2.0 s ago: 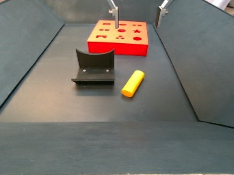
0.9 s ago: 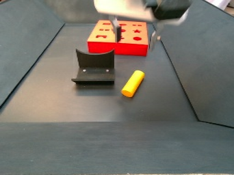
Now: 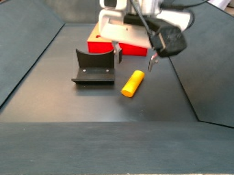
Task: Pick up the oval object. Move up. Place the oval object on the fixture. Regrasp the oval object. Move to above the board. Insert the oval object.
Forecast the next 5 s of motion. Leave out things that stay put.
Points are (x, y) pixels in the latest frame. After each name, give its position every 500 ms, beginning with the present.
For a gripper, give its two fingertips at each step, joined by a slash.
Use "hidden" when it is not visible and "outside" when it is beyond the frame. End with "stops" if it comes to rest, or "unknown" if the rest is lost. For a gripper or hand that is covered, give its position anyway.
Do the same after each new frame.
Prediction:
yellow oval peg: (133, 84) (133, 84) (133, 84) (134, 84) (134, 84) (135, 84) (136, 78) (137, 63) (139, 48) (138, 39) (134, 34)
gripper: (121, 63)/(147, 70) (121, 75)/(145, 82) (122, 77)/(146, 84) (132, 77)/(143, 80) (132, 77)/(143, 80) (133, 77)/(144, 80) (133, 72)/(145, 75) (134, 60)/(146, 63) (136, 41)/(150, 44) (137, 25)/(152, 27) (125, 29)/(139, 29)

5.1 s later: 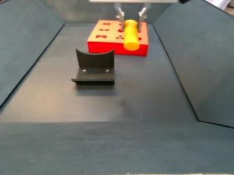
yellow oval peg: (131, 35) (118, 36) (105, 29) (95, 26) (94, 29) (95, 41) (94, 57) (94, 64) stops
gripper: (123, 29)/(136, 29) (111, 30)/(124, 30) (99, 23)/(112, 23) (88, 17)/(102, 17) (87, 16)/(101, 16) (88, 36)/(101, 35) (88, 56)/(100, 56) (83, 57)/(104, 57) (77, 44)/(105, 44) (74, 24)/(104, 24) (76, 5)/(107, 4)

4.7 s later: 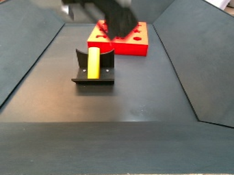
gripper: (74, 15)/(104, 14) (76, 5)/(107, 3) (76, 7)/(107, 4) (76, 8)/(107, 5) (76, 6)/(108, 5) (76, 5)/(109, 4) (77, 9)/(109, 7) (82, 34)/(111, 31) (83, 51)/(110, 49) (83, 59)/(109, 57) (90, 59)/(102, 58)

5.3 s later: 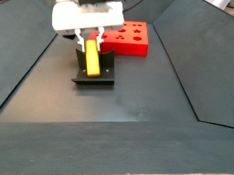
yellow oval peg: (93, 58) (86, 38) (78, 15) (72, 1) hidden hidden hidden hidden hidden hidden hidden
gripper: (86, 53)/(99, 52) (79, 34)/(94, 33) (69, 9)/(87, 7) outside outside outside outside outside outside outside outside

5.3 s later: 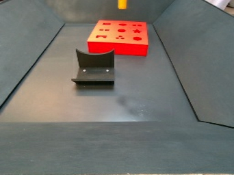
yellow oval peg: (122, 0) (121, 3) (119, 6) (118, 8) (119, 9) (120, 10) (120, 11) (122, 12) (122, 13) (123, 17) (122, 20)
gripper: outside outside outside (113, 3)/(121, 3) (114, 4)/(123, 4) (115, 5)/(123, 5) (116, 6)/(124, 6) (117, 8)/(125, 7) (118, 9)/(126, 8) (119, 11)/(127, 10) (117, 20)/(125, 20)

